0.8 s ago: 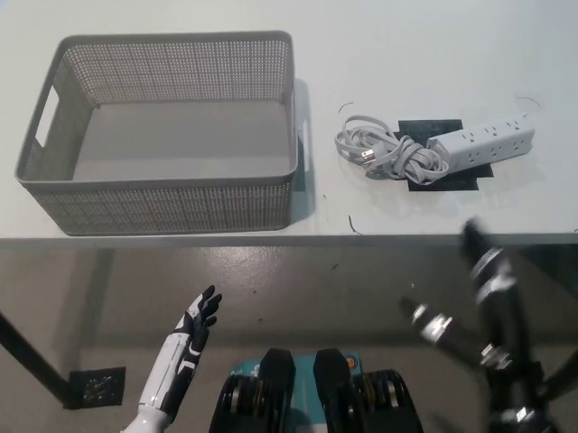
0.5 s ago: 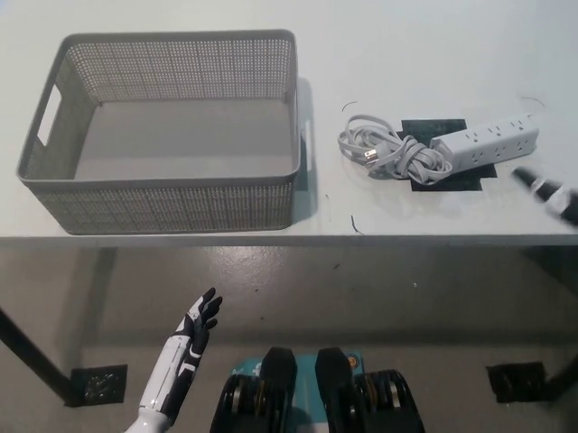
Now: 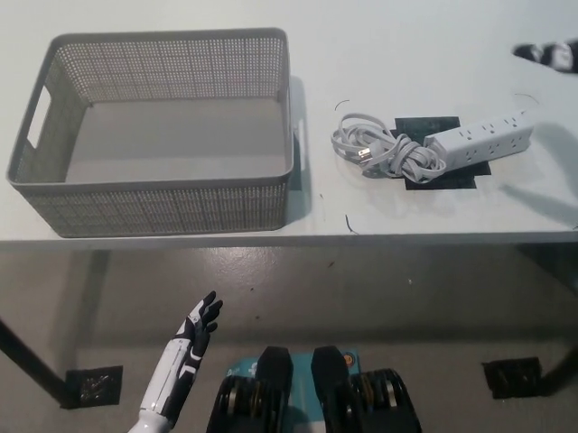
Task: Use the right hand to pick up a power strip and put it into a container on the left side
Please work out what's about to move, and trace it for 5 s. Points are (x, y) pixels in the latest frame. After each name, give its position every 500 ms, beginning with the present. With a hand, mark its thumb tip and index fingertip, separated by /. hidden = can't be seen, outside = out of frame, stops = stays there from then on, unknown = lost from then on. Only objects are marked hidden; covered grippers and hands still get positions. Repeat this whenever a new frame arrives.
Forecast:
white power strip with coiled cord: (441, 149) (441, 149) (441, 149) (441, 149) (441, 149) (441, 149) (442, 149) (447, 149) (440, 133) (432, 76) hidden
right robot hand: (514, 51)/(569, 0) (468, 86)/(467, 19) (424, 129)/(391, 58) (409, 169)/(379, 109) (424, 180)/(397, 125) (425, 184)/(403, 133) (415, 191)/(403, 139) (406, 174)/(408, 136) (403, 144)/(417, 110) (418, 53)/(428, 38) outside

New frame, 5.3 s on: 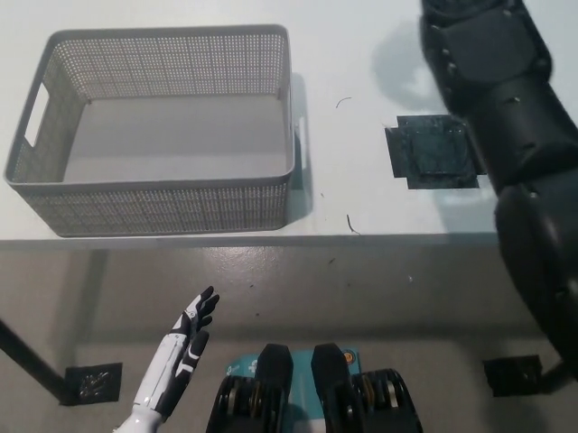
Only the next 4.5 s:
white power strip with coiled cord: hidden (234, 10) (163, 30) (201, 91) (181, 124) (184, 130) stops
left robot hand: (205, 331)/(212, 287) (207, 331)/(214, 286) (210, 329)/(217, 283) (214, 321)/(221, 273) (218, 322)/(225, 275) (219, 324)/(226, 277) (219, 327)/(225, 282) (220, 331)/(225, 287) (221, 333)/(227, 289) (223, 334)/(228, 290)
right robot hand: outside outside outside (170, 87)/(185, 32) (184, 75)/(173, 11) outside outside (357, 170)/(359, 61) (363, 310)/(379, 196) (354, 382)/(377, 262)

